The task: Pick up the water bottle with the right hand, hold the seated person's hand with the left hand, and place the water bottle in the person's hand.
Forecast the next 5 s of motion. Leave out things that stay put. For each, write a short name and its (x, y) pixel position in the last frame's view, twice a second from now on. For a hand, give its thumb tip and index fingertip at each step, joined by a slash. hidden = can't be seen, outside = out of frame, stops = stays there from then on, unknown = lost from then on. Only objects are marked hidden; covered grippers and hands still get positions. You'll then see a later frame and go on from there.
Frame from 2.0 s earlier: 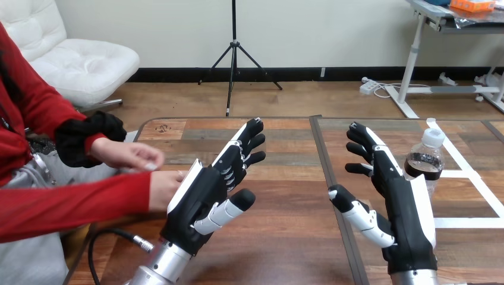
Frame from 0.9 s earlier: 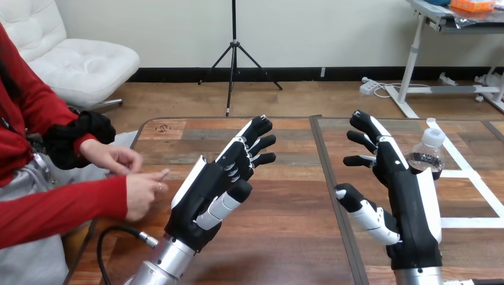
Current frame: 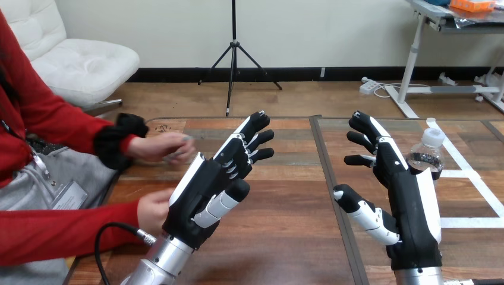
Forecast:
right robot hand: (338, 190)/(354, 113) (343, 187)/(365, 114) (358, 184)/(382, 115) (373, 186)/(403, 119) (387, 191)/(423, 124) (396, 192)/(436, 124) (411, 190)/(452, 122) (425, 188)/(471, 124) (432, 188)/(484, 130) (436, 187)/(491, 138) (444, 177)/(498, 138)
human hand (with black scrunchie) on the right: (190, 140)/(194, 148) (200, 145)/(198, 151) (200, 145)/(197, 152) (201, 144)/(198, 151) (200, 146)/(196, 153) stops

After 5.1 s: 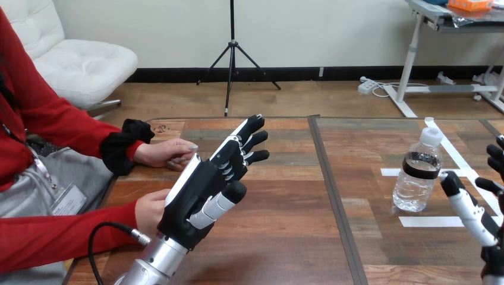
clear water bottle with black band: (418, 172) (417, 172) (417, 172) (417, 172) (416, 171) (413, 170) (410, 169) (407, 168) (405, 168) (402, 167) (399, 167)
left robot hand: (241, 186)/(261, 116) (241, 186)/(261, 116) (240, 186)/(260, 116) (240, 186)/(260, 116) (241, 186)/(260, 116) (242, 186)/(260, 116) (242, 185)/(261, 115) (243, 185)/(261, 115) (241, 185)/(261, 115) (237, 186)/(259, 114) (229, 187)/(254, 110)
right robot hand: (446, 176)/(500, 139) (438, 165)/(491, 134) (426, 163)/(475, 137) (420, 158)/(467, 135) (409, 154)/(455, 132) (402, 154)/(446, 134) (395, 157)/(439, 135) (388, 153)/(433, 130) (384, 151)/(430, 129) (380, 154)/(426, 132) (377, 160)/(422, 139)

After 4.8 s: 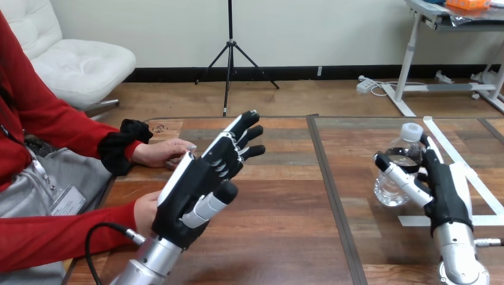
clear water bottle with black band: (399, 167) (399, 167) (399, 167) (402, 168) (398, 169) (392, 169) (386, 168) (380, 168) (374, 165) (367, 163) (364, 161)
left robot hand: (233, 187)/(256, 113) (224, 187)/(250, 106) (217, 186)/(247, 100) (215, 187)/(245, 98) (213, 192)/(243, 105) (213, 192)/(242, 105) stops
right robot hand: (378, 157)/(423, 135) (376, 163)/(421, 145) (374, 172)/(423, 156) (376, 176)/(424, 157) (385, 182)/(420, 164) (383, 178)/(414, 162) (381, 174)/(408, 160) (380, 170)/(402, 157) (374, 166)/(397, 150) (369, 163)/(393, 143) (366, 164)/(396, 145)

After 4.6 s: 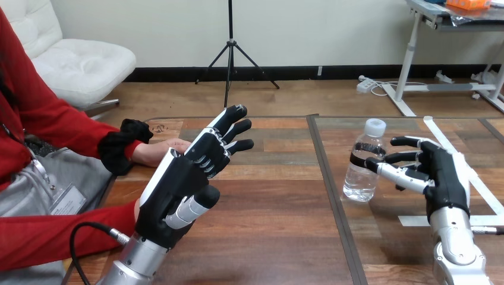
left robot hand: (215, 191)/(243, 108) (216, 193)/(244, 109) (216, 195)/(245, 110) (215, 196)/(244, 110) (212, 195)/(241, 109) (211, 198)/(241, 110) (210, 200)/(241, 112) (207, 202)/(239, 113) (206, 204)/(238, 114) stops
right robot hand: (368, 162)/(392, 142) (366, 164)/(397, 145) (364, 166)/(401, 149) (363, 168)/(404, 152) (364, 168)/(404, 153) (363, 168)/(404, 153) (360, 168)/(402, 152) (357, 168)/(399, 152) (352, 166)/(394, 148) (343, 161)/(388, 139) (340, 158)/(385, 133)

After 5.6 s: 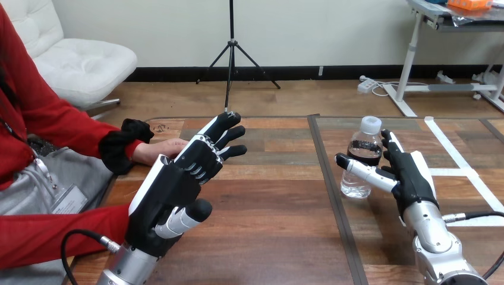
clear water bottle with black band: (361, 159) (361, 159) (361, 159) (358, 158) (357, 158) (354, 159) (349, 162) (345, 164) stops
left robot hand: (206, 205)/(236, 115) (207, 206)/(237, 115) (206, 207)/(236, 116) (201, 208)/(232, 119) (190, 211)/(224, 119) (175, 222)/(212, 120) (163, 229)/(200, 124) (157, 232)/(195, 127) (159, 233)/(198, 129) (162, 235)/(201, 129) (165, 236)/(203, 129)
right robot hand: (339, 157)/(384, 131) (335, 155)/(382, 128) (332, 155)/(380, 126) (329, 163)/(377, 132) (327, 169)/(376, 141) (327, 178)/(372, 148) (330, 178)/(366, 156) (331, 176)/(360, 162) (330, 175)/(356, 164) stops

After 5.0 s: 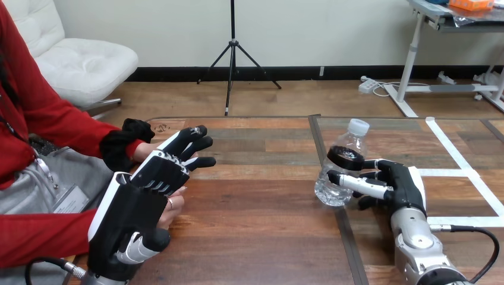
clear water bottle with black band: (343, 164) (337, 166) (327, 171) (324, 174) (320, 182) (324, 192) (327, 200) stops
left robot hand: (165, 236)/(203, 129) (170, 231)/(205, 128) (179, 227)/(208, 128) (193, 219)/(209, 127) (190, 210)/(197, 123) (195, 208)/(196, 119) (198, 205)/(194, 116) (191, 201)/(183, 114) (189, 200)/(181, 113) (194, 203)/(189, 117) (195, 203)/(191, 117)
right robot hand: (329, 176)/(355, 165) (325, 180)/(349, 165) (319, 185)/(341, 166) (318, 188)/(339, 166) (327, 183)/(343, 161) (324, 186)/(339, 161) (321, 188)/(336, 162) (322, 189)/(336, 163) (320, 191)/(335, 162) (318, 190)/(334, 159) (313, 190)/(336, 157)

